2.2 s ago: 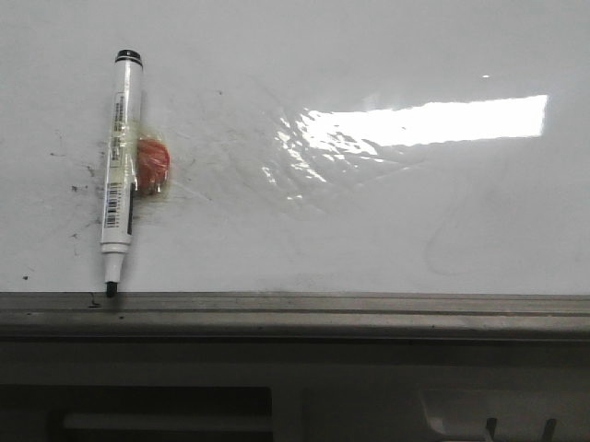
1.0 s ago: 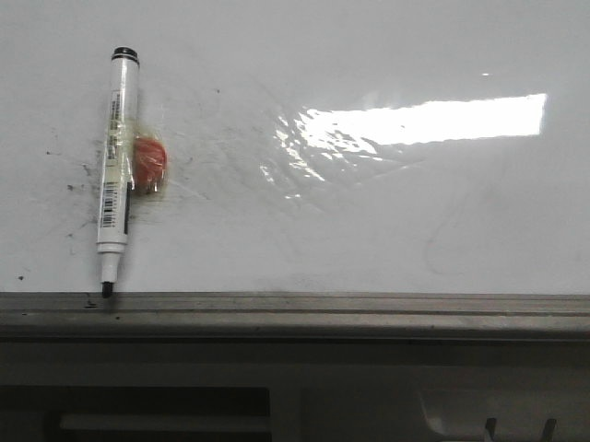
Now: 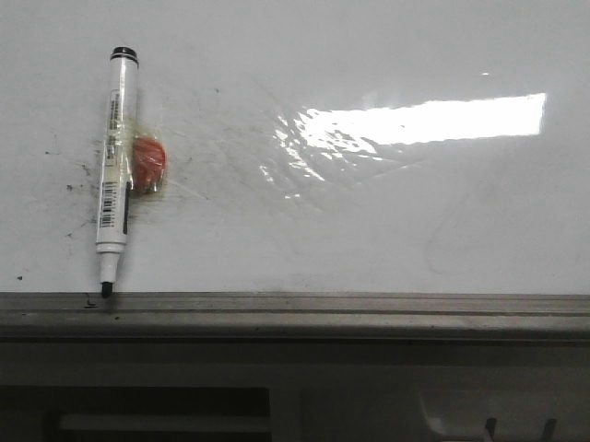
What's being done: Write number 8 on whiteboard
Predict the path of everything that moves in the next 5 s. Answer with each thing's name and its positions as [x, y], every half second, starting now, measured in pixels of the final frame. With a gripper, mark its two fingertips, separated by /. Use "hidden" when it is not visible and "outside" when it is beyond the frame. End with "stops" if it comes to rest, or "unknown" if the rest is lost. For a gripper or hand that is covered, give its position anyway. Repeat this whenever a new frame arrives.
white marker with taped red magnet: [119, 168] [119, 168] [119, 168] [119, 168] [119, 168] [118, 166] [115, 151] [112, 137] [110, 145] [111, 116] [107, 117]
left gripper: outside outside outside outside outside [132, 206]/[76, 231] [122, 225]/[80, 234] [111, 243]/[83, 238] [78, 297]/[61, 268] [76, 277]/[65, 237] [77, 286]/[65, 239]
right gripper: outside outside outside outside outside outside outside outside outside [487, 71]/[527, 66] [240, 180]/[313, 143]

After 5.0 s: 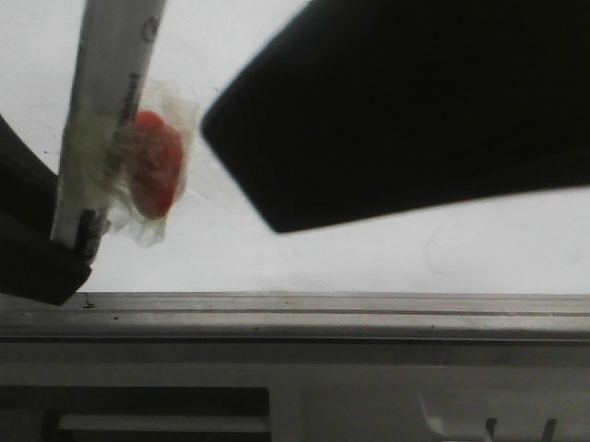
white marker with taped red magnet: [107, 117] [207, 175] [239, 181] [253, 159] [266, 154] [272, 157] [272, 157] [268, 151] [260, 142] [246, 135] [244, 137]
left gripper: [77, 286]/[65, 239] [158, 318]/[150, 262] [181, 337]/[170, 274] [194, 313]/[181, 257] [205, 303]/[191, 252] [209, 303]/[194, 252] [210, 303]/[194, 252] [209, 303]/[194, 249] [204, 303]/[191, 244] [193, 290]/[182, 234] [191, 289]/[180, 235]
right gripper: [240, 180]/[313, 143] [164, 135]/[254, 110] [143, 173]/[263, 129] [163, 174]/[273, 126] [167, 187]/[279, 133] [164, 197]/[281, 139] [153, 213]/[279, 153] [156, 298]/[282, 223] [173, 351]/[286, 267] [170, 210]/[267, 159] [171, 165]/[257, 123]

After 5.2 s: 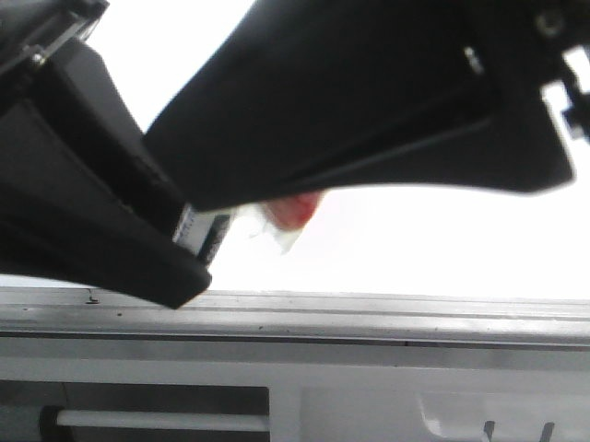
white marker with taped red magnet: [248, 140] [238, 119] [295, 25] [346, 1] [374, 0] [377, 0] [378, 0] hidden hidden hidden hidden
left gripper: [194, 295]/[182, 239] [215, 279]/[175, 197] outside outside outside outside outside outside outside outside outside
right gripper: [172, 175]/[256, 129] [173, 118]/[246, 91] outside outside outside outside outside outside outside outside outside

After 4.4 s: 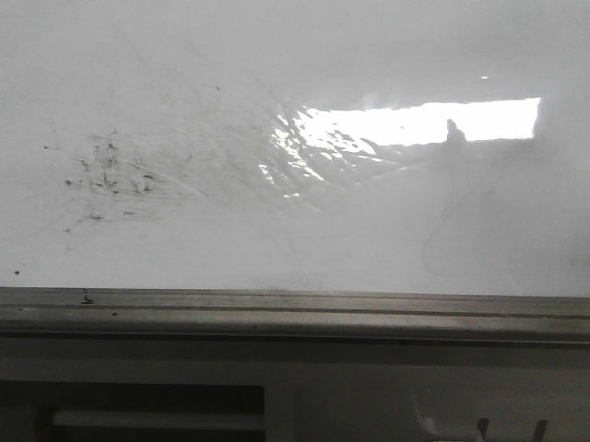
white marker with taped red magnet: hidden hidden [512, 17] [498, 30] [476, 53] [454, 75] [492, 123] [489, 121] [481, 41] [468, 21] [469, 3]
right gripper: outside outside [502, 0]/[521, 0] [487, 12]/[506, 7] [461, 33]/[482, 18] [435, 53]/[457, 29] [473, 104]/[491, 79] [465, 107]/[483, 84] [466, 16]/[485, 0] [453, 3]/[471, 0] outside

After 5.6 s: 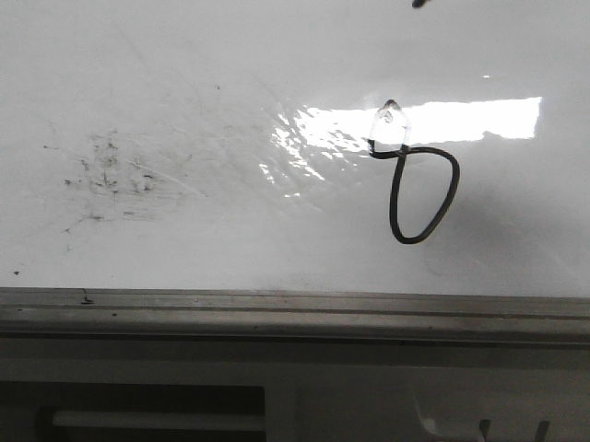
white marker with taped red magnet: [502, 0] [469, 36] [435, 71] [407, 94] [380, 113] [361, 126] [353, 132] [347, 134] [337, 144] [321, 171] [306, 198]
left gripper: outside outside [278, 144]/[269, 92] [297, 197]/[279, 138] [319, 265]/[292, 196] [329, 308]/[302, 238] [319, 316]/[307, 256] [318, 312]/[309, 260] [309, 315]/[298, 269] [281, 344]/[270, 303] [253, 373]/[242, 336]
right gripper: outside outside [398, 41]/[431, 18] [372, 64]/[399, 33] [338, 91]/[358, 52] [315, 108]/[332, 63] [308, 108]/[326, 66] [297, 127]/[332, 61] [286, 155]/[343, 53] outside outside

